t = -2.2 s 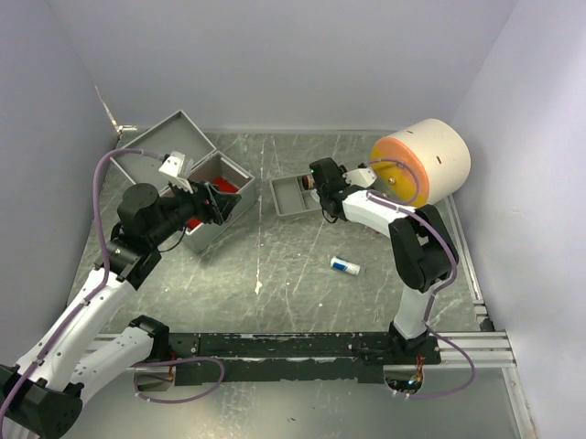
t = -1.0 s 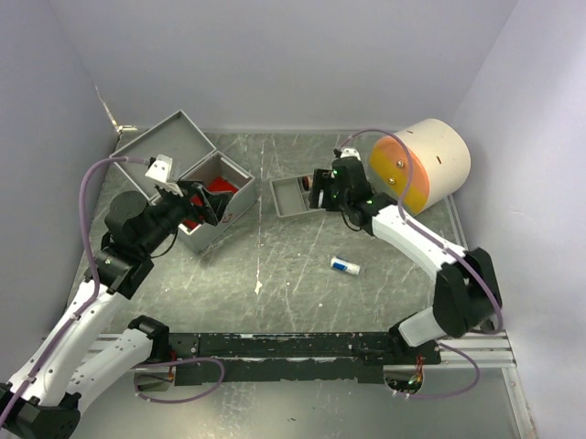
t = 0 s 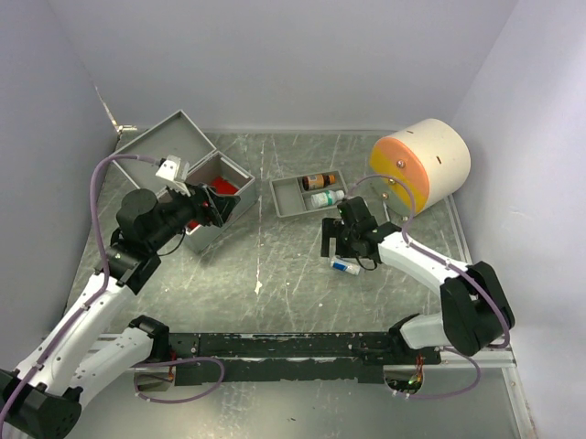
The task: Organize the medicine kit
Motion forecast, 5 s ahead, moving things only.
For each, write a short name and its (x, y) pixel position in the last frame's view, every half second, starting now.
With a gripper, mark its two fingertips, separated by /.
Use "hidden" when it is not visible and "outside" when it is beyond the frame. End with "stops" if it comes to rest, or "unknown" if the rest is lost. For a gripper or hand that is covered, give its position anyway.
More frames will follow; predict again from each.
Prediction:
white roll with blue label: (345, 266) (335, 269) (334, 271) (337, 271) (329, 259) (301, 216) (285, 198) stops
robot's left gripper: (216, 188)/(238, 196) (215, 188)/(237, 196) (215, 190)/(236, 198) (214, 190)/(235, 198) (215, 190)/(235, 197) (211, 191)/(233, 195) (208, 192)/(230, 196) (209, 198)/(233, 199) (204, 202)/(232, 202) (208, 212)/(223, 214) (218, 219)/(227, 221)
robot's right gripper: (323, 252)/(352, 253) (319, 270)/(346, 274) (323, 266)/(343, 272) (332, 273)/(345, 277) (333, 271)/(339, 273) (301, 219)/(308, 220) (283, 200)/(289, 200) (281, 195)/(297, 195) (290, 198)/(305, 198) (294, 202)/(310, 203) (306, 191)/(313, 192)

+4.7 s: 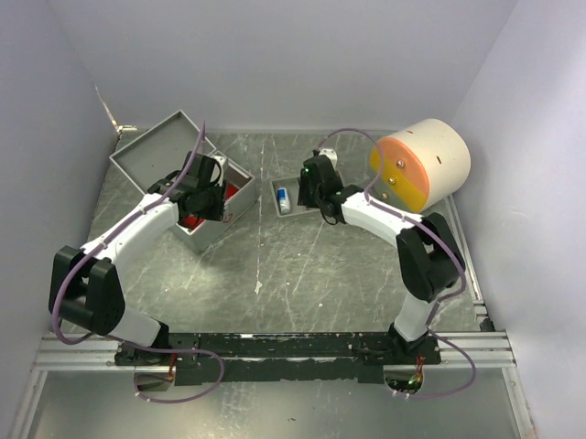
grey metal case with hinged lid: (189, 179) (191, 187) (194, 190) (194, 190) (194, 190) (194, 190) (194, 190) (195, 192) (199, 196) (209, 207) (211, 209)
grey divided tray: (309, 194) (309, 194) (309, 193) (309, 192) (307, 197) (308, 202) (311, 204) (316, 209) (322, 217) (326, 232) (326, 235)
white roll with blue label: (284, 200) (284, 200) (284, 200) (284, 199) (287, 209) (292, 217) (294, 220) (305, 228) (317, 240) (323, 257) (324, 261)
brown bottle with orange cap: hidden hidden hidden hidden (312, 184) (312, 186) (312, 188) (311, 193) (310, 202) (312, 217) (313, 220)
red first aid pouch: (209, 203) (213, 209) (216, 212) (217, 213) (217, 213) (217, 213) (217, 213) (220, 215) (225, 219) (238, 226) (241, 228)
robot's left gripper: (213, 214)/(224, 216) (220, 222)/(229, 224) (224, 227)/(234, 230) (225, 229)/(235, 231) (225, 229)/(237, 232) (225, 230)/(237, 232) (225, 230)/(237, 232) (226, 230)/(238, 232) (236, 233)/(247, 235) (258, 242)/(270, 244) (253, 234)/(271, 237)
robot's right gripper: (301, 196)/(314, 197) (307, 190)/(314, 192) (304, 188)/(314, 192) (309, 188)/(317, 192) (310, 195)/(316, 197) (313, 201)/(317, 202) (315, 200)/(321, 202) (319, 198)/(320, 198) (323, 211)/(324, 212) (326, 228)/(327, 229) (324, 233)/(328, 234)

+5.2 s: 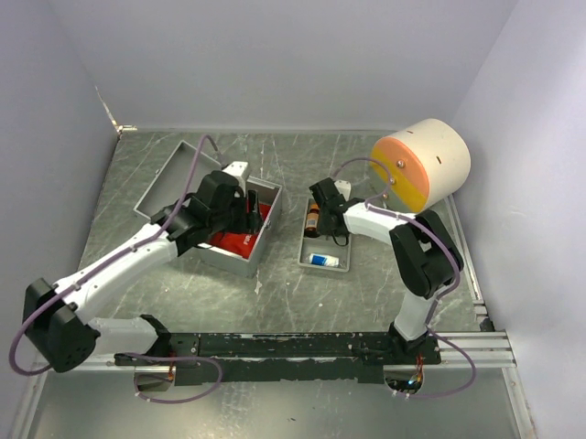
grey divided tray: (326, 235) (326, 235) (326, 230) (321, 214) (315, 210) (315, 212) (300, 203) (267, 208) (252, 213) (248, 216) (247, 219)
white roll with blue label: (324, 261) (324, 261) (324, 256) (317, 241) (312, 239) (312, 241) (296, 233) (263, 235) (247, 238) (242, 242) (241, 246)
brown bottle with orange cap: (313, 220) (313, 220) (313, 215) (307, 197) (301, 194) (301, 197) (287, 188) (255, 192) (241, 195) (238, 199) (238, 203)
robot's left gripper: (244, 219)/(263, 222) (217, 199)/(239, 202) (203, 199)/(226, 201) (197, 202)/(220, 201) (246, 231)/(259, 233) (269, 241)/(272, 242) (234, 218)/(244, 219) (155, 198)/(170, 194) (150, 207)/(166, 202) stops
robot's right gripper: (324, 231)/(327, 232) (326, 230)/(327, 231) (327, 226)/(328, 226) (318, 205)/(319, 205) (315, 205)/(316, 205) (317, 209)/(318, 210) (304, 200)/(305, 200) (261, 199)/(262, 199) (249, 203)/(250, 204) (251, 207)/(252, 208) (252, 215)/(253, 215)

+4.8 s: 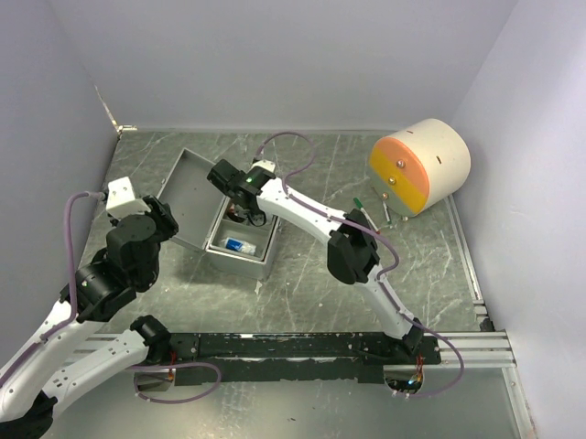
grey metal case with hinged lid: (218, 214) (219, 214) (219, 214) (219, 214) (219, 214) (219, 214) (219, 214) (221, 214) (225, 213) (230, 212) (237, 210)
grey divided tray: (246, 219) (248, 219) (248, 219) (248, 219) (248, 219) (248, 219) (248, 219) (250, 218) (254, 218) (257, 218) (264, 218)
white roll with blue label: (240, 246) (242, 246) (243, 246) (243, 246) (243, 246) (243, 246) (243, 246) (245, 246) (249, 246) (253, 246) (261, 246)
brown bottle with orange cap: (238, 203) (239, 203) (240, 203) (240, 203) (240, 203) (240, 203) (240, 203) (242, 203) (246, 203) (250, 203) (255, 203)
white bottle with green label: hidden (268, 205) (268, 205) (268, 205) (268, 205) (268, 205) (268, 205) (269, 205) (272, 204) (274, 203) (282, 204)
robot's left gripper: (151, 209)/(167, 203) (151, 209)/(168, 203) (152, 209)/(169, 203) (153, 209)/(171, 203) (157, 207)/(190, 201) (188, 185)/(221, 188) (154, 173)/(186, 167) (136, 194)/(161, 179) (163, 196)/(180, 184) (168, 191)/(184, 184) (184, 189)/(202, 187)
robot's right gripper: (252, 215)/(253, 215) (253, 215)/(254, 215) (254, 215)/(255, 215) (248, 207)/(255, 209) (251, 197)/(262, 198) (283, 201)/(300, 203) (286, 206)/(301, 208) (281, 206)/(296, 208) (275, 206)/(289, 210) (282, 203)/(299, 207) (281, 211)/(297, 216)

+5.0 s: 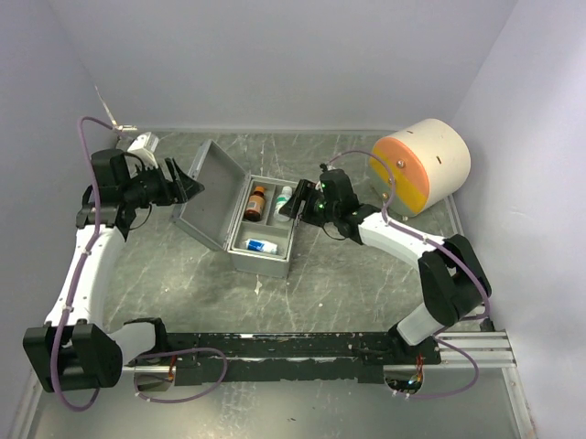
grey metal case with hinged lid: (238, 210) (244, 209) (253, 211) (257, 218) (259, 222) (253, 219) (241, 212) stops
robot's left gripper: (185, 189)/(203, 187) (204, 190)/(220, 193) (223, 191)/(234, 191) (235, 191)/(243, 188) (222, 193)/(236, 189) (227, 205)/(237, 201) (218, 191)/(230, 189) (214, 194)/(229, 193) (195, 190)/(215, 188) (185, 218)/(204, 213) (185, 220)/(199, 214)
robot's right gripper: (281, 211)/(297, 216) (280, 209)/(296, 215) (279, 208)/(294, 214) (306, 199)/(323, 205) (293, 221)/(305, 221) (272, 232)/(275, 232) (250, 224)/(254, 224) (266, 222)/(283, 219) (275, 238)/(291, 229) (267, 231)/(281, 221) (267, 226)/(281, 216)

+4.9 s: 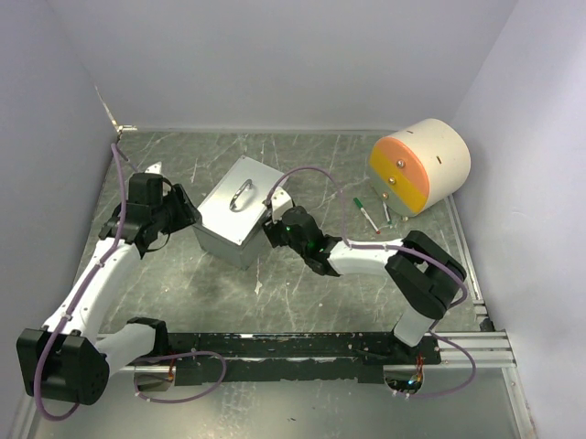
robot's left gripper: (184, 220)/(200, 214) (188, 217)/(198, 212) (189, 216)/(198, 212) (189, 216)/(198, 212) (189, 216)/(199, 212) (190, 215)/(199, 211) (191, 215)/(199, 211) (191, 215)/(200, 211) (194, 214)/(202, 211) (195, 215)/(209, 210) (200, 209)/(210, 207)
robot's right gripper: (266, 227)/(280, 217) (269, 224)/(282, 215) (273, 220)/(281, 215) (281, 219)/(289, 214) (270, 224)/(282, 216) (273, 219)/(281, 214) (277, 212)/(285, 208) (273, 206)/(281, 202) (271, 204)/(279, 201) (290, 196)/(298, 195) (282, 209)/(287, 209)

